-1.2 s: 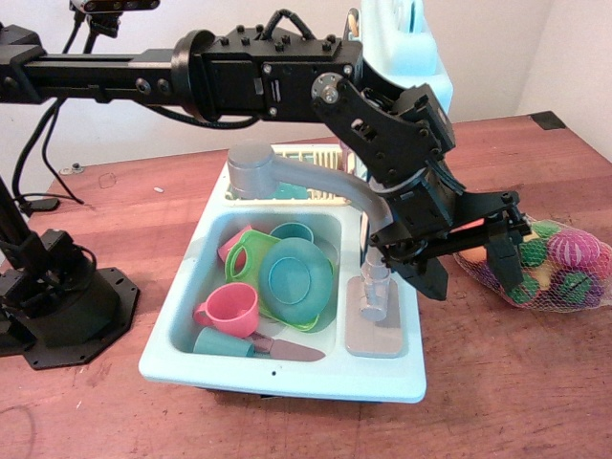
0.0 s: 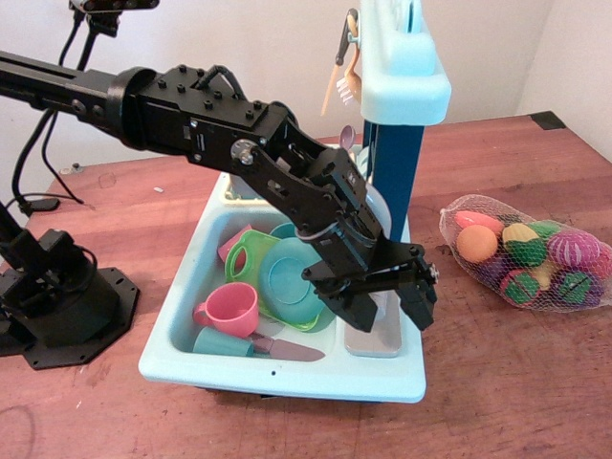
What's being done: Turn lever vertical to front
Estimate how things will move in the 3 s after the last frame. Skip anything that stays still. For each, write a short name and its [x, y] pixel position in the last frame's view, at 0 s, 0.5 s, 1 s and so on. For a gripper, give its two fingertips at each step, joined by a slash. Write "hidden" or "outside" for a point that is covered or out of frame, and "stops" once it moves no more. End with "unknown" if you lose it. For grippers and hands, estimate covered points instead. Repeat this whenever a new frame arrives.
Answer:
grey faucet lever: [371, 295] [365, 295] [351, 298] [344, 299] stops
black robot gripper: [365, 331]/[427, 328] [344, 341]/[399, 338] [319, 344]/[371, 341] [272, 346]/[319, 340] [248, 350]/[293, 341] [235, 352]/[279, 343] [235, 352]/[279, 343]

